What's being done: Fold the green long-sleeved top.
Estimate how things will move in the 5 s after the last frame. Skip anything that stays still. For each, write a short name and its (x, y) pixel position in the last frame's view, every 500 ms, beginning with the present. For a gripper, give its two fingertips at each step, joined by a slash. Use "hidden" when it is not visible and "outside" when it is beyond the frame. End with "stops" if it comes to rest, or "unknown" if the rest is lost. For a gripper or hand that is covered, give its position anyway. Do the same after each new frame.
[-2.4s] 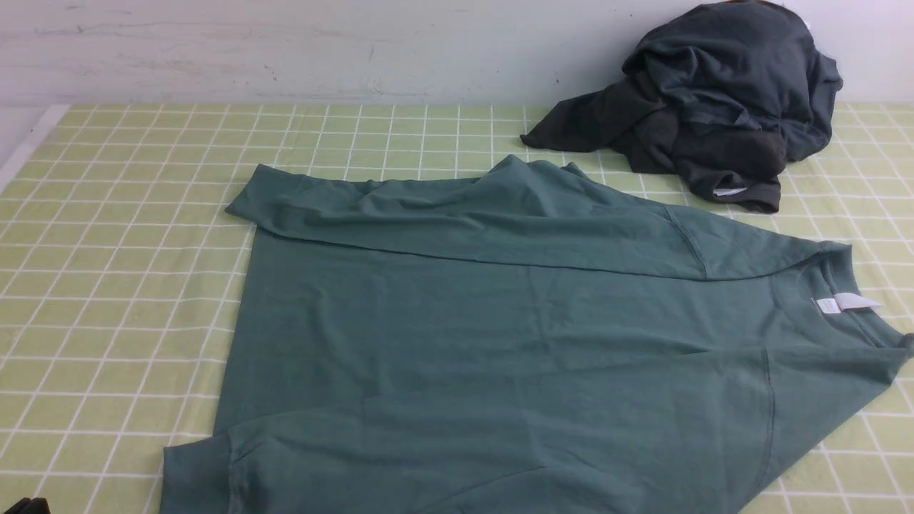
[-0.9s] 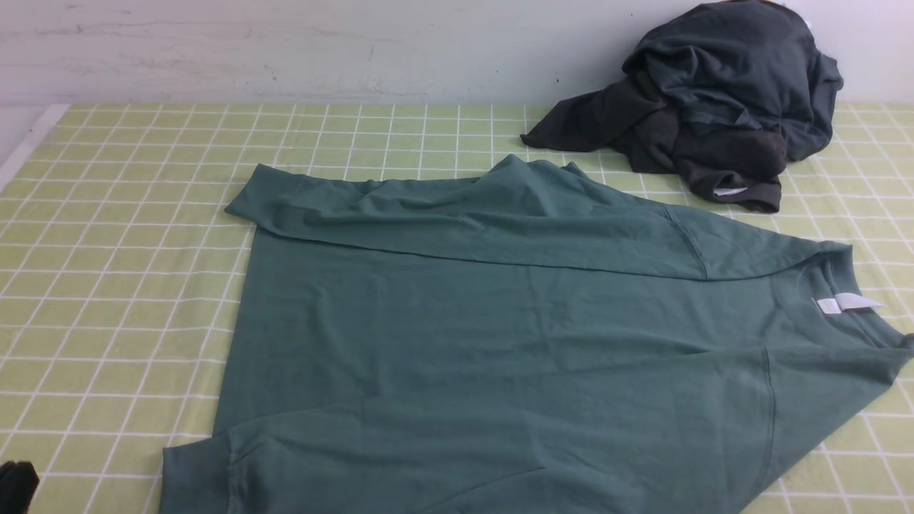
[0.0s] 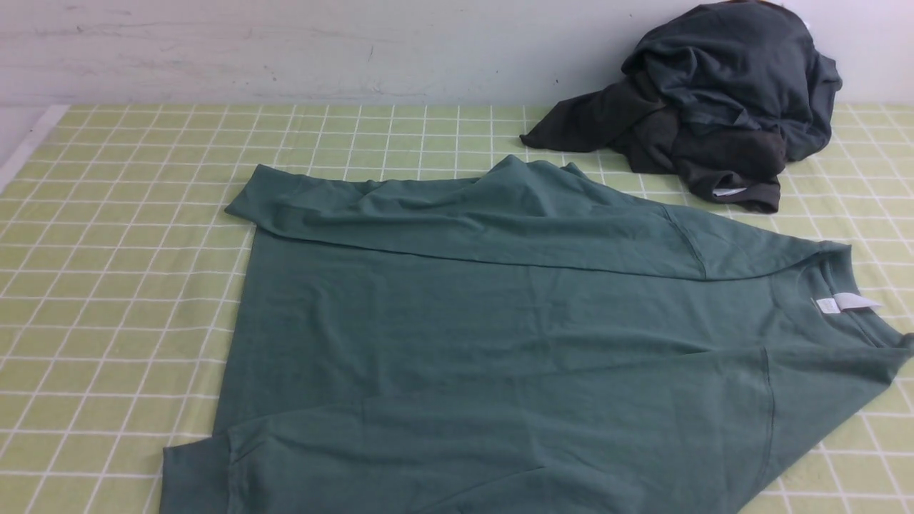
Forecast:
robot's left gripper: outside (178, 443)/(181, 442) (153, 465)/(195, 461) (204, 383)/(205, 383) (159, 437)/(172, 438) (184, 466)/(197, 465) (245, 235)/(250, 235) (224, 250)/(230, 250) (217, 197)/(248, 195) (243, 199)/(246, 199) (193, 68)/(197, 68)
robot's right gripper: outside (849, 424)/(850, 424) (759, 421)/(759, 421) (752, 419)/(753, 418) (752, 415)/(753, 414) (745, 414)/(746, 414) (748, 412)/(748, 412) (750, 411)/(751, 411) (753, 396)/(754, 395) (759, 395)/(760, 394) (763, 410)/(764, 410)

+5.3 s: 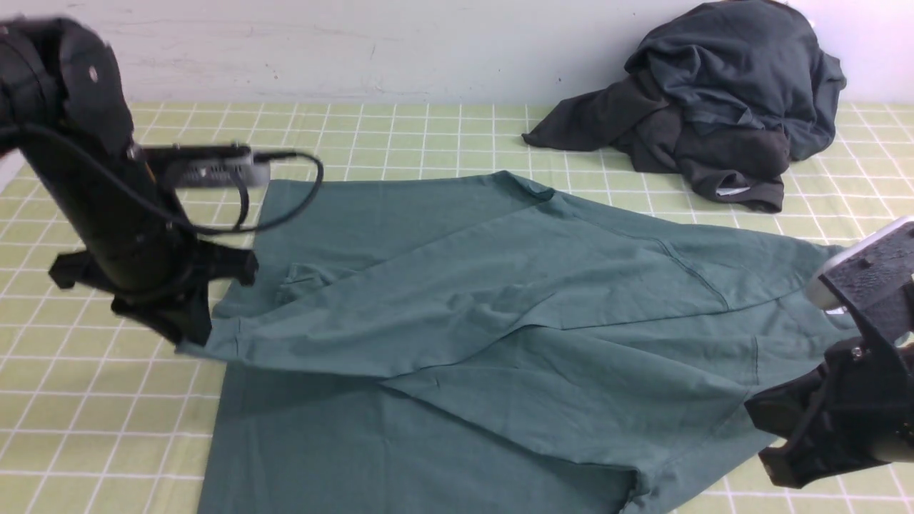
green long-sleeved top: (517, 354) (517, 354) (517, 354) (516, 354) (514, 354) (512, 351) (504, 290) (505, 257) (506, 253) stops
robot's left gripper: (189, 330)/(199, 330) (161, 466)/(208, 487) outside outside outside outside (213, 278)/(214, 278) (271, 158)/(284, 161) (323, 180)/(356, 188) (356, 127)/(364, 130) (195, 296)/(199, 298)
robot's right gripper: (761, 412)/(761, 411) (756, 417)/(756, 417) (752, 412)/(753, 412) (758, 353)/(759, 352) (780, 460)/(770, 421) (758, 433)/(758, 430) (740, 267)/(741, 266) (671, 191)/(683, 184) (562, 223)/(565, 222) (589, 106)/(600, 102) (795, 197)/(844, 199)

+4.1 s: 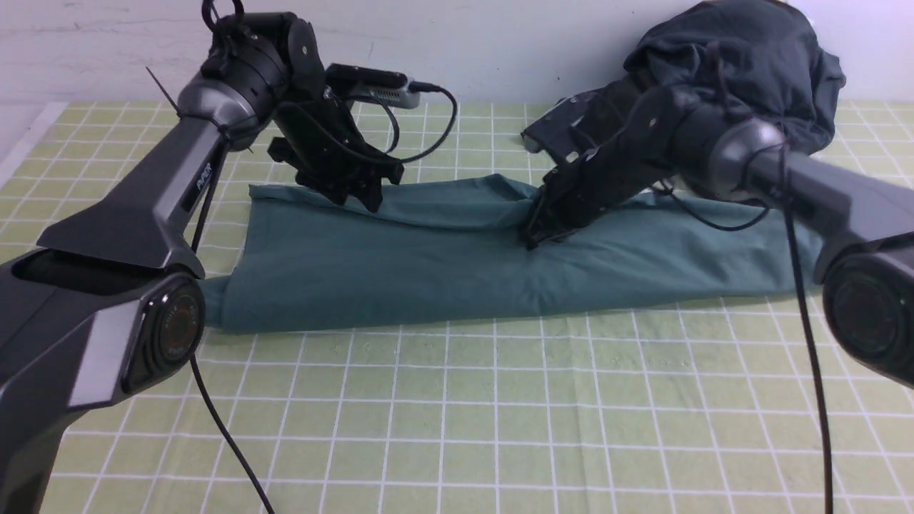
green long-sleeved top: (506, 253) (506, 250) (506, 250) (506, 250) (518, 250) (530, 250) (540, 250) stops
robot's left gripper: (347, 199)/(374, 205) (327, 113)/(332, 115) (177, 351)/(181, 353) (103, 511)/(108, 513) (53, 403)/(58, 404) (59, 398)/(64, 399) (57, 401)/(62, 402) (57, 401)/(62, 402) (58, 401)/(63, 402) (53, 423)/(58, 424) (68, 407)/(73, 408)
robot's right gripper: (527, 235)/(527, 235) (629, 85)/(645, 80) (810, 217)/(861, 222) (806, 274)/(830, 279) outside (442, 171)/(450, 170) (400, 155)/(443, 137) (459, 256)/(460, 256) (392, 211)/(392, 211) (519, 181)/(519, 181) (690, 226)/(690, 226)

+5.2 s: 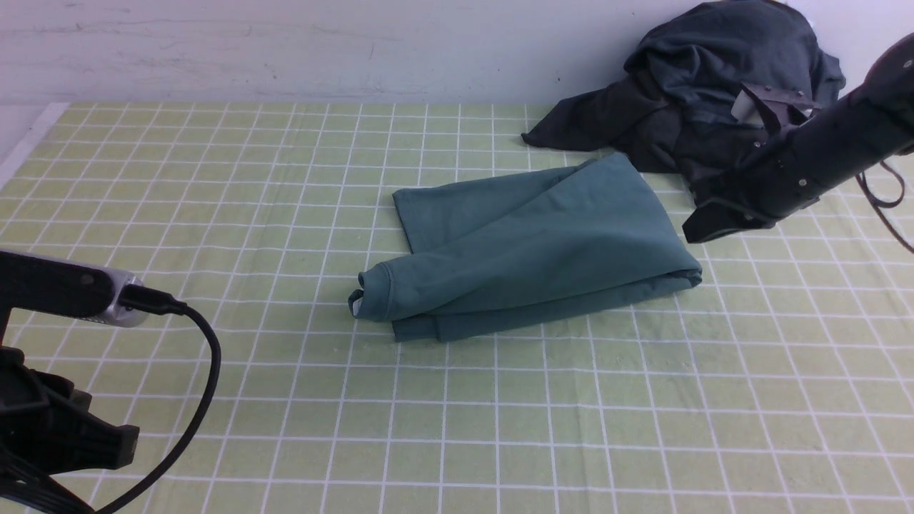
robot's left gripper: (69, 406)/(74, 407) (71, 406)/(75, 407) (72, 416)/(77, 417) (76, 416)/(80, 417) (11, 416)/(16, 417) (30, 475)/(35, 476) (29, 475)/(35, 476) (29, 475)/(35, 476) (29, 476)/(35, 477) (29, 476)/(35, 477) outside
robot's right gripper: (687, 237)/(691, 237) (665, 269)/(682, 272) (660, 289)/(664, 289) (682, 293)/(696, 289) (806, 104)/(810, 102) outside (888, 463)/(888, 462) outside outside stops

